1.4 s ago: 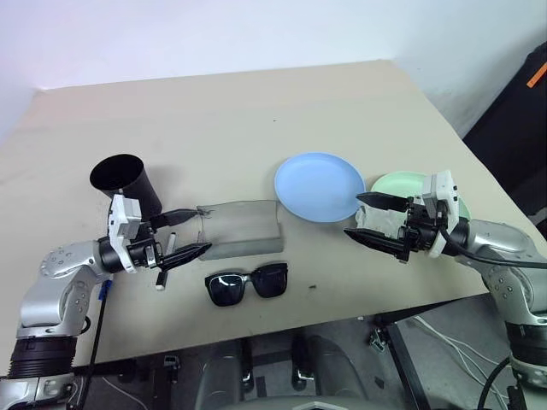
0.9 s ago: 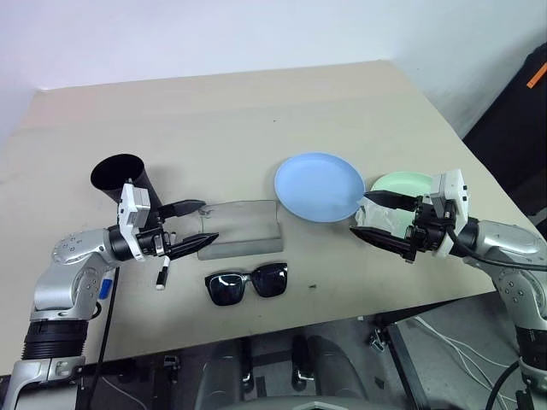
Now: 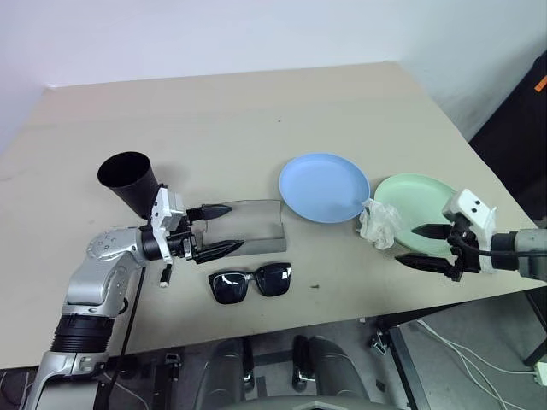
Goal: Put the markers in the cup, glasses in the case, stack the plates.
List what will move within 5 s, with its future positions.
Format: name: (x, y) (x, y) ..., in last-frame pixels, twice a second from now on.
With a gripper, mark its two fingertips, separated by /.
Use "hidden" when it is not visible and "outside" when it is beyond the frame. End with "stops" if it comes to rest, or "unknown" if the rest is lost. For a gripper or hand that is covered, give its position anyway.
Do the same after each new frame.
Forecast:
green plate: (421, 213) (429, 199) (437, 185) (385, 161) (332, 175) (320, 183) stops
crumpled white tissue: (378, 222) (379, 222) (381, 222) (388, 223) (391, 224) (391, 224) (391, 224) (391, 224) (388, 218) (375, 182) (343, 162)
left gripper: (232, 208)/(244, 242) (231, 208)/(244, 242) (230, 208)/(243, 242) (227, 210)/(240, 243) (222, 212)/(236, 245) (219, 213)/(234, 247) (217, 213)/(232, 247) (216, 211)/(231, 245) (215, 209)/(231, 243) (210, 208)/(227, 241) (205, 209)/(223, 240)
right gripper: (411, 231)/(394, 257) (421, 219)/(409, 236) (431, 207)/(423, 216) (381, 184)/(376, 191) (330, 200)/(327, 207) (322, 205)/(321, 217) (357, 190)/(349, 216) (384, 199)/(368, 227) (389, 217)/(378, 231) (379, 191)/(373, 197) (344, 172)/(339, 178)

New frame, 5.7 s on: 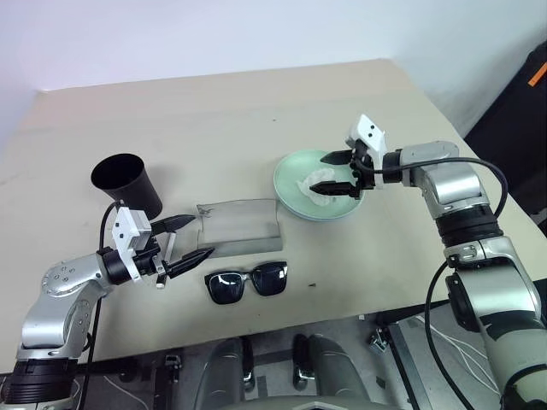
black sunglasses: (248, 282) (248, 282) (247, 282) (245, 284) (244, 286) (236, 269) (222, 225) (228, 222) (233, 236) stops
left gripper: (197, 217)/(215, 248) (184, 217)/(203, 249) (167, 223)/(187, 255) (168, 221)/(190, 253) (172, 225)/(194, 257) (168, 229)/(190, 261) (152, 235)/(177, 266) (140, 237)/(165, 269) (144, 234)/(169, 266) (152, 234)/(176, 265) (153, 236)/(177, 267)
right gripper: (320, 160)/(309, 188) (259, 214)/(262, 246) (246, 249)/(253, 279) (248, 268)/(259, 295) (243, 277)/(248, 300) (237, 261)/(238, 271) (225, 219)/(225, 228) (230, 219)/(232, 227) (235, 232)/(237, 243) (232, 224)/(240, 244) (224, 206)/(224, 234)

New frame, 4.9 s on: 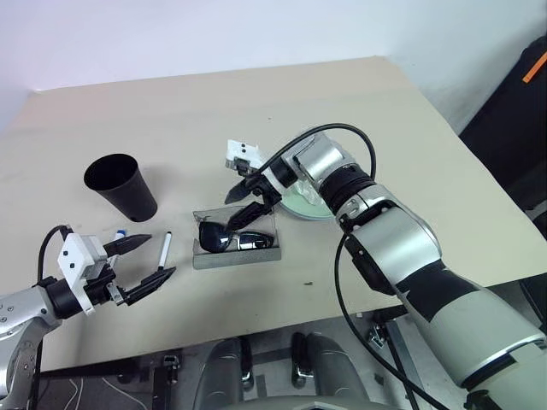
grey glasses case: (237, 237) (237, 242) (238, 249) stops
blue-capped marker: (112, 265) (112, 265) (112, 265) (112, 265) (112, 265) (112, 265) (112, 265) (112, 265) (112, 265) (106, 266) (63, 227)
left gripper: (153, 237)/(177, 267) (152, 234)/(176, 265) (152, 233)/(176, 264) (152, 231)/(175, 263) (151, 236)/(174, 266) (138, 237)/(163, 267) (99, 239)/(134, 256) (76, 243)/(117, 249) (93, 255)/(132, 260) (107, 257)/(117, 258) (60, 221)/(71, 220)
right gripper: (225, 203)/(227, 231) (220, 219)/(213, 245) (218, 234)/(215, 260) (220, 244)/(220, 272) (229, 244)/(232, 271) (225, 225)/(227, 255) (263, 175)/(261, 207) (280, 161)/(275, 196) (288, 160)/(280, 193) (291, 160)/(281, 193) (292, 154)/(282, 188)

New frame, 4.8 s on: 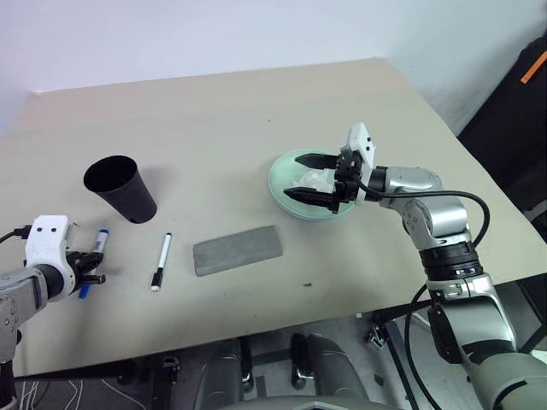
blue-capped marker: (94, 263) (16, 173) (45, 164) (74, 154) (100, 149) (114, 174) (117, 181) stops
black-capped marker: (165, 261) (165, 261) (165, 261) (165, 261) (165, 261) (165, 261) (165, 261) (165, 261) (165, 261) (159, 261) (172, 236)
left gripper: (92, 254)/(103, 255) (12, 171)/(23, 169) (41, 159)/(52, 158) (69, 147)/(80, 147) (96, 142)/(107, 143) (95, 143)/(127, 150) (81, 153)/(119, 164) (102, 205)/(140, 216) (135, 247)/(171, 254) (149, 256)/(168, 259) (169, 233)/(177, 235)
right gripper: (294, 159)/(283, 191) (289, 146)/(280, 182) (291, 146)/(281, 181) (294, 145)/(282, 180) (296, 145)/(283, 179) (299, 144)/(286, 179) (301, 146)/(288, 180) (295, 147)/(284, 179) (294, 147)/(283, 179) (298, 147)/(285, 179) (300, 148)/(287, 180)

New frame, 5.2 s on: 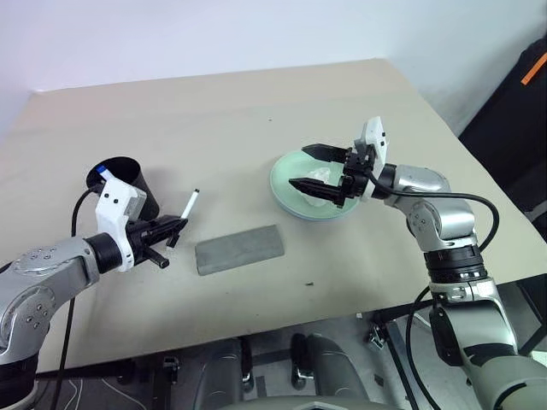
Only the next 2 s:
black-capped marker: (183, 220) (138, 82) (127, 112) (116, 141) (134, 181)
left gripper: (179, 217)/(188, 220) (134, 84)/(145, 88) (120, 106)/(132, 110) (106, 128)/(119, 132) (93, 140)/(116, 147)

